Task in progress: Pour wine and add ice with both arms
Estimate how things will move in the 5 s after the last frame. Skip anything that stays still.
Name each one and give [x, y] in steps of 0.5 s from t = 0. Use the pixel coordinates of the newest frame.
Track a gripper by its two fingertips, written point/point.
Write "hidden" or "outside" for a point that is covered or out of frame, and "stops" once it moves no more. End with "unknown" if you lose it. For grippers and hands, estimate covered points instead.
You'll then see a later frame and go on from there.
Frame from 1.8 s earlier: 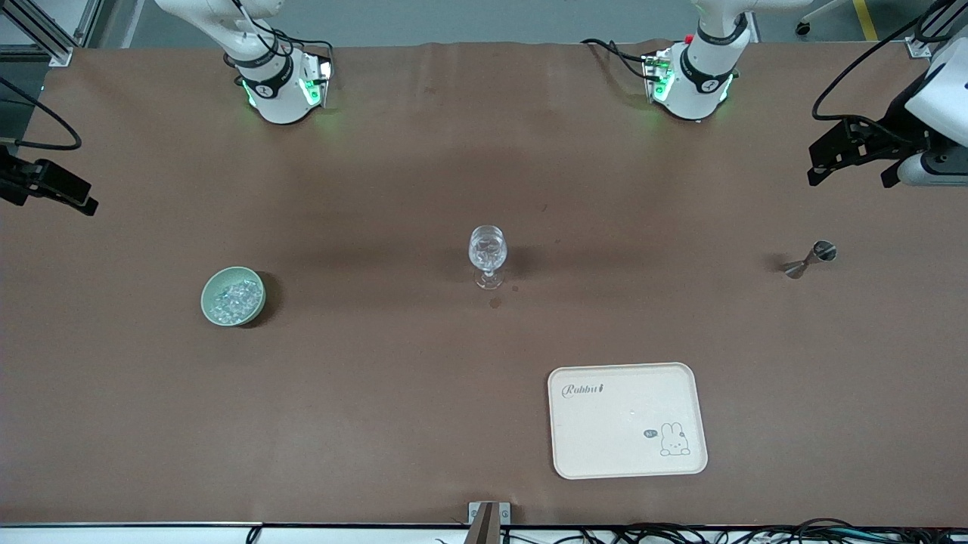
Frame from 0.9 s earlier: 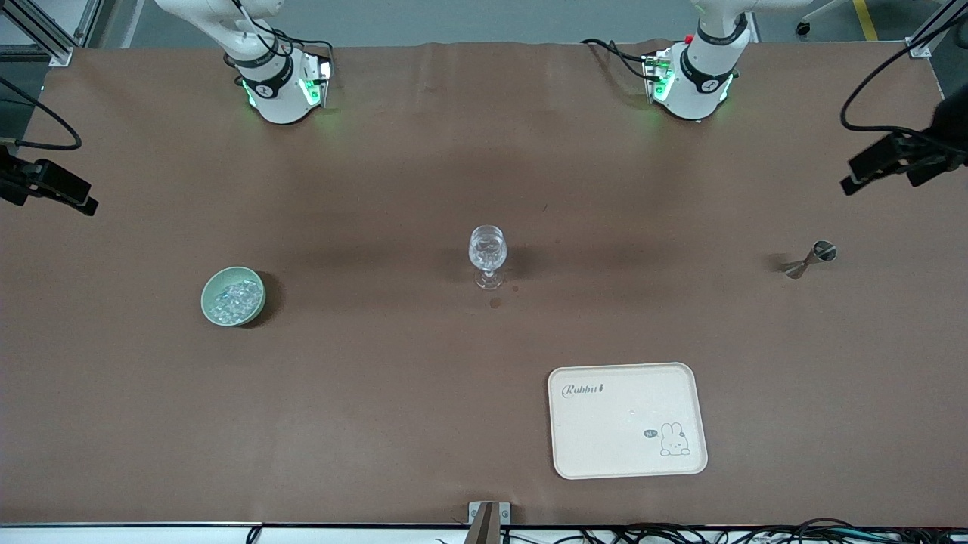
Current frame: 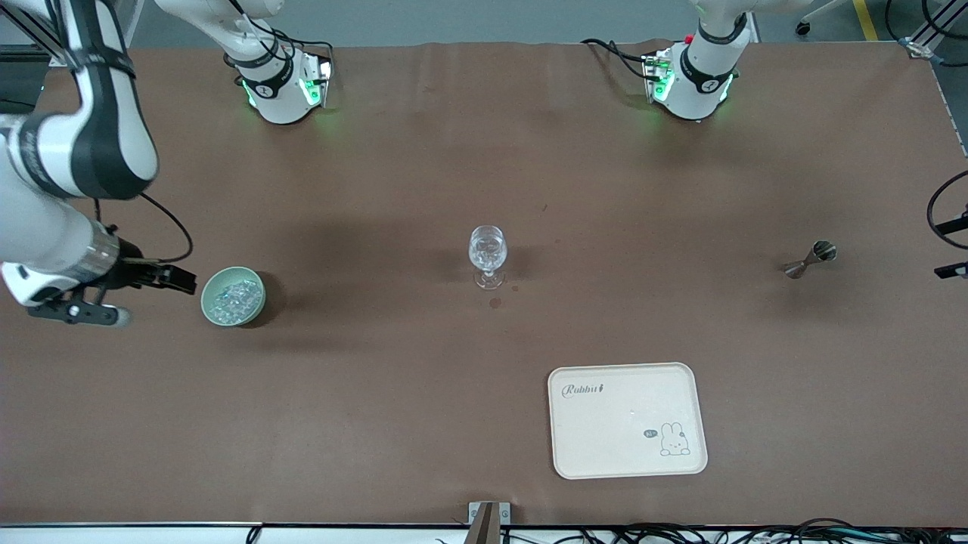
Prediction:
robot's left gripper: [937, 275]/[934, 235] [918, 303]/[900, 264] [865, 283]/[849, 250] [845, 272]/[829, 238] [835, 281]/[817, 248] [822, 278]/[804, 247] [812, 278]/[795, 250] [811, 275]/[794, 248] [812, 275]/[795, 249] [806, 272]/[797, 259] [812, 267]/[806, 259]
robot's right gripper: [144, 284]/[192, 289] [193, 294]/[234, 299] [214, 290]/[249, 294] [221, 292]/[239, 294] [220, 293]/[238, 295] [222, 292]/[240, 295] [224, 291]/[240, 293] [226, 291]/[238, 292] [198, 301]/[210, 302] [126, 266]/[142, 268] [63, 210]/[82, 213]

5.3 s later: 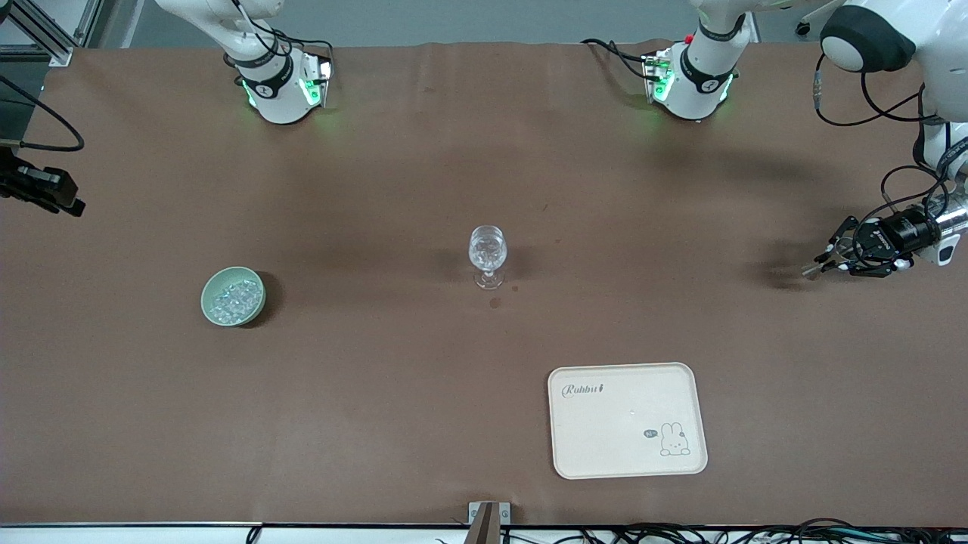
metal jigger: [826, 261] [804, 265] [760, 279] [705, 262] [642, 256] [578, 251] [536, 248] [520, 242] [512, 239] [504, 242] [501, 243]
robot's left gripper: [823, 270]/[817, 261] [799, 275]/[794, 265] [745, 291]/[741, 280] [691, 272]/[689, 260] [621, 254]/[620, 242] [570, 262]/[569, 251] [538, 265]/[538, 255] [522, 258]/[524, 248] [520, 258]/[522, 249] [511, 263]/[513, 254] [514, 265]/[517, 256]

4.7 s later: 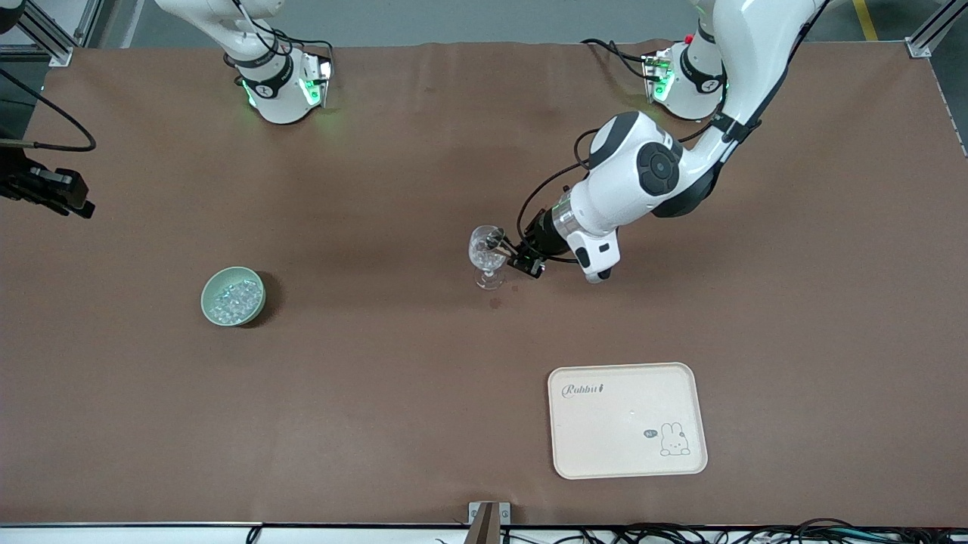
metal jigger: [502, 243] [501, 243] [503, 242] [505, 239] [499, 236] [523, 254] [596, 306] [648, 357] [672, 378] [668, 379] [664, 381]
robot's left gripper: [511, 263]/[514, 254] [513, 264]/[516, 255] [515, 266]/[518, 257] [512, 262]/[516, 254] [505, 253]/[508, 245] [530, 273]/[530, 262] [598, 324]/[596, 313] [660, 383]/[654, 372] [669, 390]/[663, 381] [663, 392]/[656, 384] [678, 399]/[656, 372]
robot's right gripper: [72, 210]/[90, 212] [72, 210]/[90, 212] [72, 210]/[90, 212] [72, 210]/[90, 212] [72, 210]/[90, 212] [76, 210]/[94, 212] [158, 212]/[177, 212] [332, 233]/[349, 234] [444, 233]/[459, 236] [471, 239]/[485, 242] [470, 242]/[484, 244]

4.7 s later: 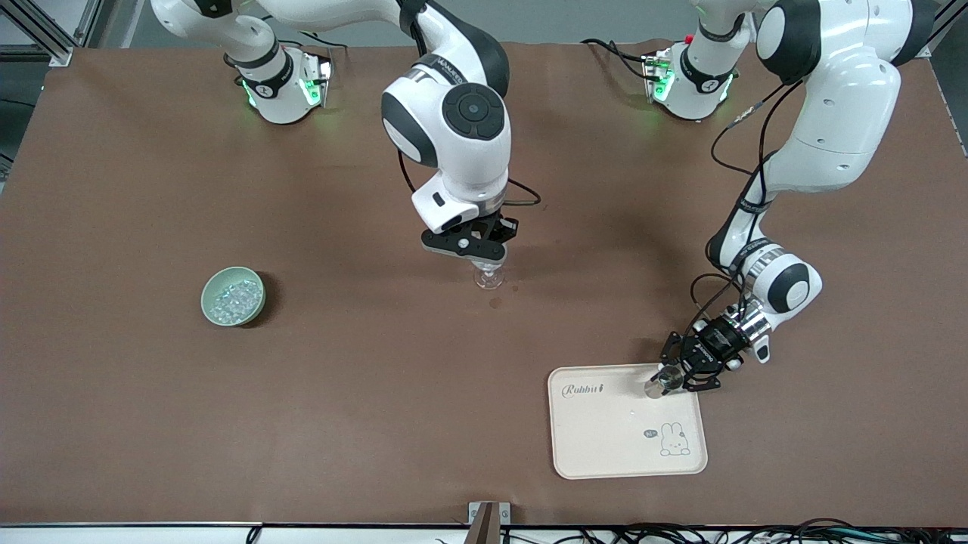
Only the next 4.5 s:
robot's left gripper: [664, 395]/[654, 382] [698, 392]/[671, 355] [742, 362]/[731, 320] [829, 378]/[822, 334] [901, 394]/[887, 351] [870, 320]/[920, 309] [856, 226]/[929, 230] [836, 185]/[908, 191] [819, 186]/[890, 193] [825, 183]/[895, 188]
robot's right gripper: [469, 241]/[483, 244] [471, 242]/[485, 244] [476, 239]/[489, 241] [474, 237]/[492, 241] [453, 241]/[496, 252] [280, 246]/[336, 263] [91, 225]/[149, 245] [23, 210]/[86, 223] [35, 208]/[96, 219] [37, 203]/[99, 213]

